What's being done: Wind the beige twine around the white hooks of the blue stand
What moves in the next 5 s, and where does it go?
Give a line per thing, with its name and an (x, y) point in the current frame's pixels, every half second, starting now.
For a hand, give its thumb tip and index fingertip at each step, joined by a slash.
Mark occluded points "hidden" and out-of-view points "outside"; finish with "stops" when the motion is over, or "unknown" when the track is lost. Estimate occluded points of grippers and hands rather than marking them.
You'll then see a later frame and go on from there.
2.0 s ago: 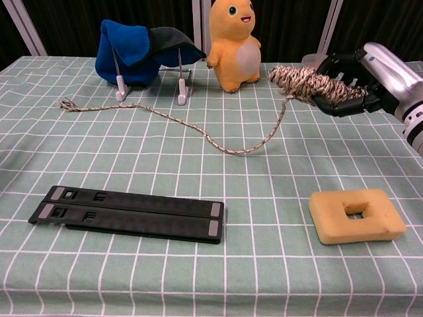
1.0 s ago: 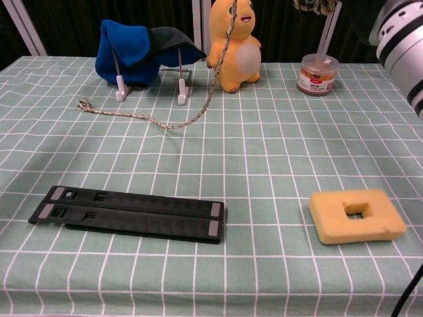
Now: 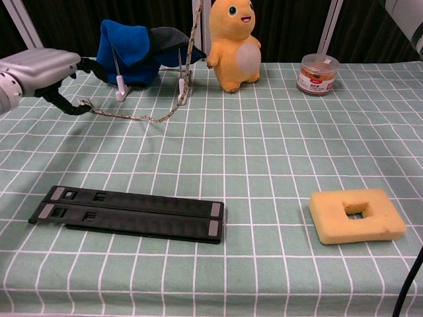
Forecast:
beige twine bundle: (174, 86) (176, 86) (177, 86) (176, 87) (177, 86) (174, 72) (163, 59) (166, 59) (176, 54) hidden (135, 26)
left robot hand: (89, 108)/(106, 81) (93, 116)/(104, 102) (89, 118)/(96, 110) (84, 117)/(89, 111) (84, 97)/(89, 89) (87, 74)/(92, 63) outside outside outside outside (63, 26)/(59, 17)

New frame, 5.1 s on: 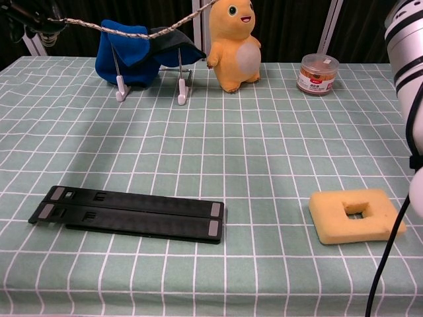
beige twine bundle: (135, 26) (172, 25) (189, 11) (180, 11) (192, 9) hidden hidden hidden (184, 2) hidden hidden
right robot hand: outside outside (206, 3)/(215, 0) (157, 3)/(173, 0) (188, 7)/(205, 0) outside outside outside outside outside outside

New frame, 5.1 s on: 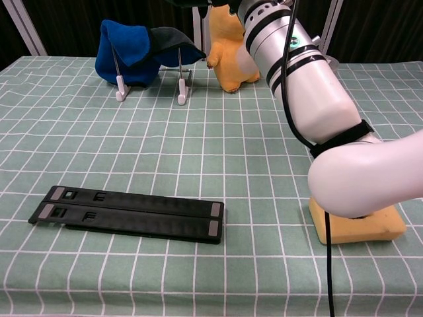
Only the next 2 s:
right robot hand: outside (155, 0)/(172, 0) (166, 0)/(183, 0) (176, 0)/(193, 0) outside

